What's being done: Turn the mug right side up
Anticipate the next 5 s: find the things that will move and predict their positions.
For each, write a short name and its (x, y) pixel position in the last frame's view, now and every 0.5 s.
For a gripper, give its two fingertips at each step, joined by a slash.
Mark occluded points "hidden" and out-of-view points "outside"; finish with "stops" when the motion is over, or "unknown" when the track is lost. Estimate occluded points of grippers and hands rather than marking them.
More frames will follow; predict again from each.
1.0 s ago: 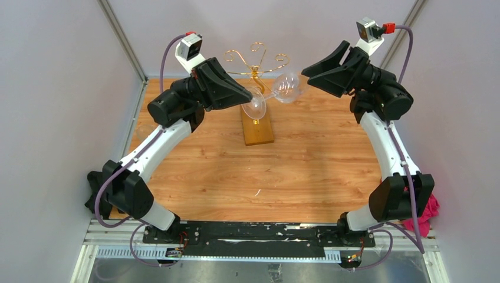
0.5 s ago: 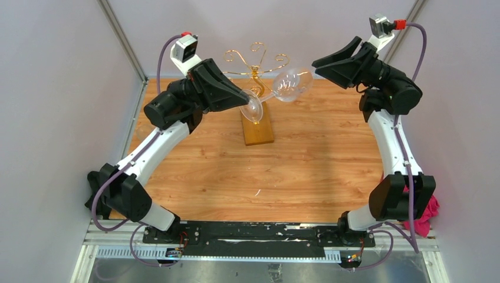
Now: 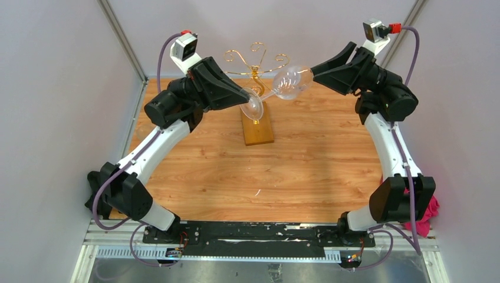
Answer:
clear wine glass: (280, 90) (275, 88) (279, 88) (282, 85) (283, 87) (284, 95) (296, 95) (313, 96) (331, 98) (333, 107) (326, 116)
robot's left gripper: (249, 95)/(248, 97) (246, 93)/(245, 95) (240, 92)/(238, 94) (242, 74)/(240, 75) (238, 77)/(237, 78) (245, 79)/(237, 87) (231, 79)/(227, 85) (234, 73)/(234, 73) (223, 67)/(223, 67) (190, 102)/(191, 102) (188, 102)/(188, 102)
robot's right gripper: (314, 75)/(309, 69) (302, 84)/(297, 79) (302, 97)/(296, 90) (302, 93)/(299, 91) (297, 91)/(295, 88) (297, 102)/(297, 99) (301, 102)/(302, 100) (314, 90)/(317, 89) (326, 93)/(330, 93) (328, 98)/(331, 98) (320, 106)/(323, 106)

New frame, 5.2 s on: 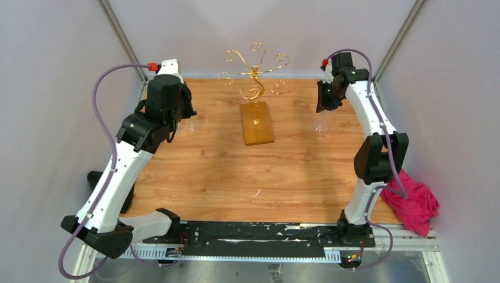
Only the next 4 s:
robot's left gripper: (189, 102)/(189, 102) (189, 101)/(190, 101) (190, 102)/(190, 102) (191, 103)/(191, 103) (191, 103)/(191, 103) (191, 103)/(192, 103) (193, 104)/(208, 105) (193, 109)/(217, 118) (195, 108)/(219, 117)
robot's right gripper: (318, 111)/(320, 111) (317, 116)/(319, 116) (316, 117)/(319, 117) (317, 117)/(322, 117) (320, 113)/(326, 113) (321, 101)/(344, 101) (308, 109)/(335, 104) (302, 131)/(327, 123) (301, 128)/(327, 121)

